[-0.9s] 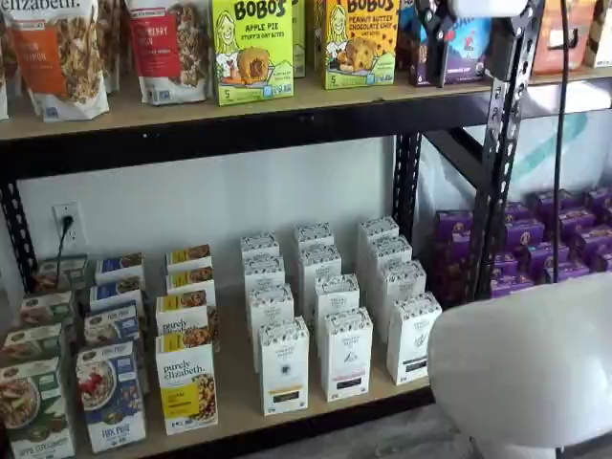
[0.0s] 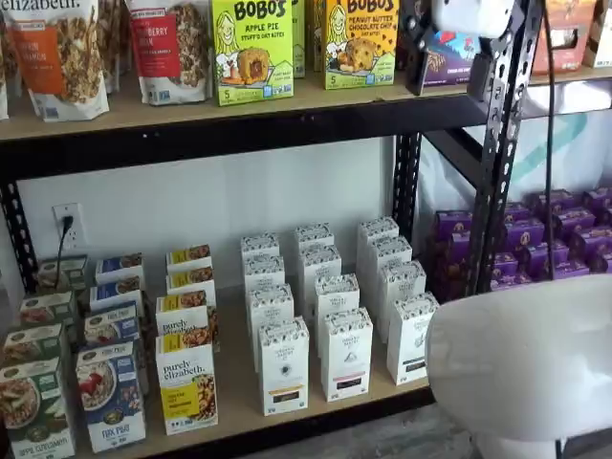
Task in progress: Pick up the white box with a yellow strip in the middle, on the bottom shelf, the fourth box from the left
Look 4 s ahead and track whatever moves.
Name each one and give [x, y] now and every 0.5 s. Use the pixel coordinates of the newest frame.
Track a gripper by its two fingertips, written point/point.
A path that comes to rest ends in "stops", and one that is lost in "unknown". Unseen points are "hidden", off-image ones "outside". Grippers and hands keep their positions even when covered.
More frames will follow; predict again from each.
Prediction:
gripper: [415, 85]/[472, 92] [403, 114]/[458, 115] [391, 148]/[443, 145] [368, 183]/[418, 178] [342, 217]/[390, 210] [327, 246]/[373, 238] [314, 271]/[358, 263] [301, 287]/[343, 279] [294, 299]/[334, 291]

